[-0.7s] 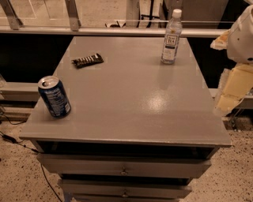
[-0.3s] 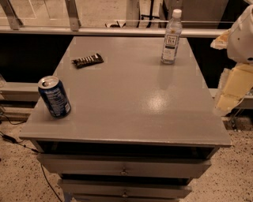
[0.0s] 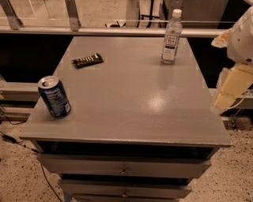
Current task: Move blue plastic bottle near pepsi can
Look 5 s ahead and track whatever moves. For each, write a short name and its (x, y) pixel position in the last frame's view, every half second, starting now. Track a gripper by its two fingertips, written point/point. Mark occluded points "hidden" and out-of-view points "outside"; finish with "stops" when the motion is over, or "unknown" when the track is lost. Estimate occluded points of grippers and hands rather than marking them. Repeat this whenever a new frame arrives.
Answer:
clear plastic bottle with white cap: (172, 38) (172, 38) (172, 38) (172, 38) (172, 38) (172, 38) (172, 38) (174, 35) (176, 31) (176, 30) (169, 26)
white robot gripper with yellow fingers: (214, 110)/(213, 43) (206, 89)/(217, 34) (195, 70)/(214, 24) (184, 55)/(207, 18) (177, 49)/(200, 19) (171, 43)/(192, 20) (165, 39)/(180, 24) (167, 34)/(181, 21) (169, 30)/(182, 19) (169, 27)/(182, 17) (162, 24)/(175, 13)

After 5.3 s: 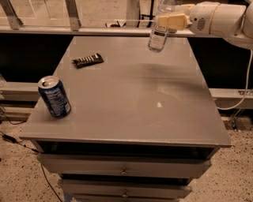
clear plastic bottle with white cap: (162, 23) (146, 21) (128, 34) (113, 48) (104, 56) (94, 67) (87, 75) (82, 80) (79, 80) (77, 79) (77, 79)
white robot gripper with yellow fingers: (156, 20)/(169, 9) (140, 18)/(153, 6) (121, 32)/(134, 18) (106, 47)/(118, 31) (96, 57)/(109, 39) (86, 69)/(98, 49) (79, 77)/(89, 55) (75, 82)/(84, 59) (72, 83)/(81, 59) (72, 93)/(81, 55) (76, 101)/(87, 50)

